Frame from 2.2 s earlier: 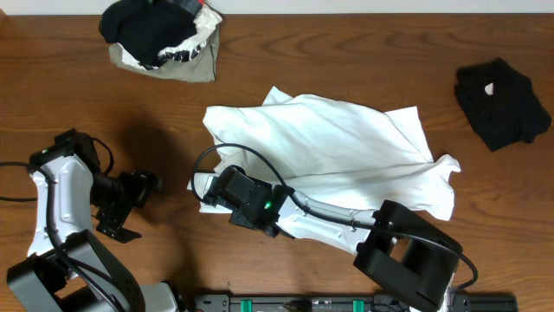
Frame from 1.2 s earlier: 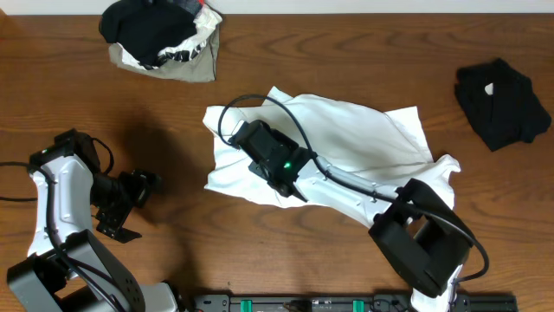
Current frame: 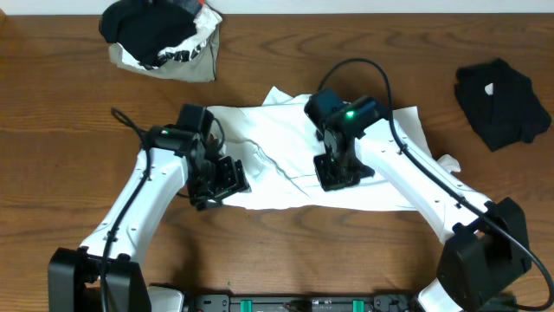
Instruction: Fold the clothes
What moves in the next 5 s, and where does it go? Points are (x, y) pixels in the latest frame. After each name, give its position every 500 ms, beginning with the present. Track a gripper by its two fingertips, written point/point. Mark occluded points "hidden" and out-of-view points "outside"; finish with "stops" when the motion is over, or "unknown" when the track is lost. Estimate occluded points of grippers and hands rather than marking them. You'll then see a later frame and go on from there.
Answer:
robot's left gripper: (224, 202)/(251, 190) (236, 193)/(253, 184) (232, 207)/(248, 198) (211, 212)/(227, 201) (210, 212)/(227, 201) (210, 212)/(226, 201) (186, 218)/(203, 208) (202, 186)/(221, 175) (235, 192)/(255, 184) (233, 198)/(252, 191) (217, 199)/(236, 189)
robot's right gripper: (336, 187)/(337, 186) (318, 199)/(321, 199) (306, 199)/(311, 199) (299, 197)/(306, 197) (302, 200)/(308, 200) (311, 179)/(317, 179) (339, 179)/(347, 179) (339, 180)/(349, 179) (362, 185)/(371, 185) (371, 196)/(380, 198) (386, 199)/(396, 201)

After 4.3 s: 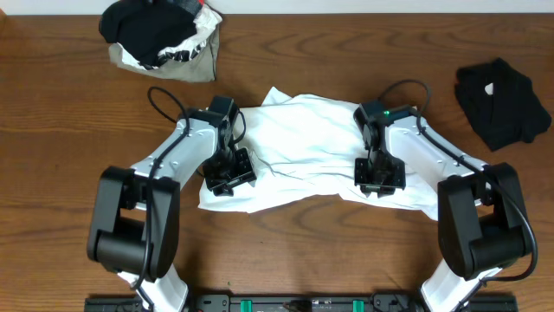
white t-shirt: (321, 155) (318, 156) (315, 158) (313, 156) (310, 155) (309, 154) (309, 154) (309, 154) (307, 155) (295, 157) (287, 158)
robot's left gripper: (235, 194)/(254, 186) (227, 199)/(246, 190) (213, 199)/(231, 190) (209, 200)/(227, 190) (184, 181)/(205, 171) (217, 180)/(230, 174) (244, 186)/(254, 182) (244, 184)/(254, 180) (233, 180)/(243, 176) (218, 179)/(227, 174) (205, 186)/(213, 181)
robot's right gripper: (369, 195)/(378, 196) (381, 199)/(391, 201) (388, 198)/(400, 201) (399, 195)/(409, 198) (425, 174)/(433, 177) (325, 168)/(330, 168) (297, 183)/(301, 183) (314, 173)/(320, 174) (343, 173)/(350, 173) (380, 175)/(386, 176) (402, 174)/(407, 175)

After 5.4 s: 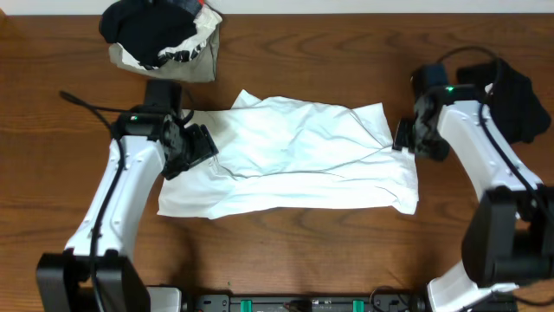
robot's left gripper: (185, 163)/(212, 148) (170, 109)/(204, 92) (183, 97)/(214, 84) (192, 99)/(221, 86) (208, 99)/(236, 89) (214, 102)/(243, 97) (229, 100)/(231, 99) stops
robot's right gripper: (400, 142)/(427, 149) (393, 100)/(430, 105) (383, 104)/(420, 108) (372, 113)/(406, 117) (371, 115)/(404, 118) (368, 115)/(401, 118) (372, 107)/(395, 109) (360, 100)/(382, 100) (364, 103)/(387, 103) (369, 104)/(384, 105) (376, 105)/(376, 105)

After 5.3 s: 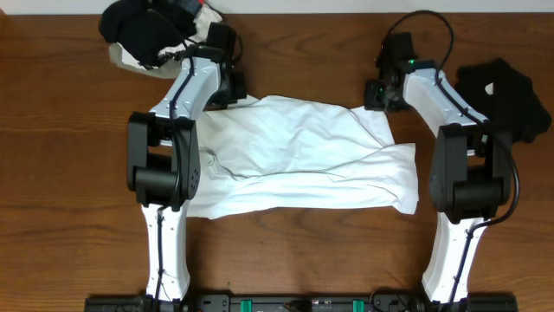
robot's left gripper: (229, 96)/(230, 96) (218, 83)/(236, 80) (211, 87)/(247, 83) (214, 90)/(247, 88) (221, 96)/(249, 95) (234, 95)/(237, 95) (230, 87)/(231, 87) (220, 75)/(221, 75) (189, 63)/(190, 63) (174, 65)/(175, 65) (180, 77)/(181, 77)
robot's right gripper: (378, 101)/(378, 101) (384, 96)/(384, 96) (384, 96)/(384, 96) (384, 97)/(384, 97) (384, 97)/(384, 97) (384, 98)/(384, 98) (384, 99)/(384, 99) (388, 99)/(388, 99) (415, 88)/(415, 88) (421, 89)/(421, 89) (416, 92)/(426, 94)

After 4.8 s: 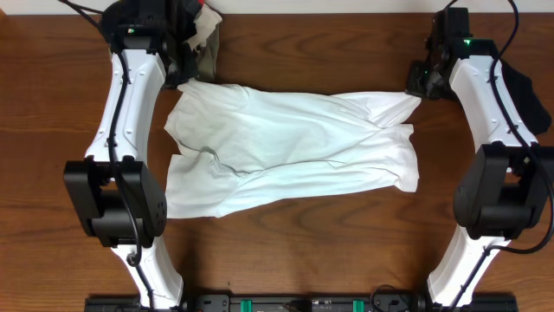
white t-shirt: (285, 147) (284, 148) (284, 148) (284, 148) (284, 148) (284, 148) (285, 147) (293, 142) (299, 141) (299, 150) (299, 157)
robot's left gripper: (177, 76)/(178, 76) (181, 77)/(182, 77) (183, 77)/(184, 77) (184, 77)/(184, 76) (184, 78)/(184, 78) (184, 73)/(184, 73) (184, 74)/(185, 74) (184, 79)/(185, 79) (170, 86)/(171, 86) (185, 104)/(186, 103) (204, 132)/(205, 132)
robot's right gripper: (421, 90)/(421, 90) (405, 86)/(423, 90) (391, 76)/(415, 80) (390, 86)/(412, 89) (394, 90)/(404, 93) (401, 87)/(401, 87) (409, 75)/(409, 75) (429, 84)/(429, 84) (450, 89)/(450, 89) (444, 100)/(444, 100) (442, 120)/(442, 120)

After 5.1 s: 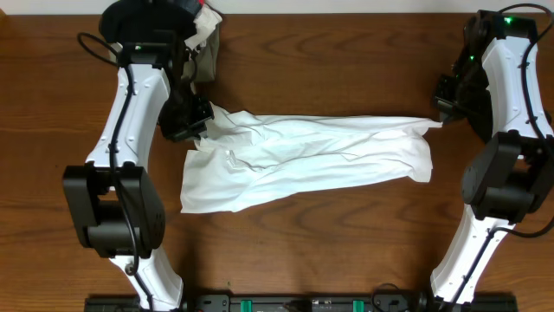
white t-shirt: (299, 158) (299, 158) (300, 160) (300, 161) (300, 161) (300, 161) (300, 161) (300, 161) (295, 161) (289, 161) (286, 162)
robot's left gripper: (204, 137)/(205, 136) (188, 140)/(189, 140) (184, 144)/(185, 144) (164, 159)/(201, 144) (176, 149)/(214, 136) (236, 135)/(237, 134) (266, 142)/(267, 142) (256, 154)/(257, 154) (239, 157)/(240, 156) (234, 156)/(235, 156) (225, 157)/(226, 157)
robot's right gripper: (442, 121)/(442, 121) (447, 122)/(447, 122) (453, 126)/(453, 126) (440, 127)/(474, 137) (418, 118)/(455, 131) (363, 120)/(363, 120) (339, 148)/(339, 148) (346, 161)/(346, 161) (366, 161)/(366, 161) (399, 157)/(401, 158) (412, 144)/(412, 144)

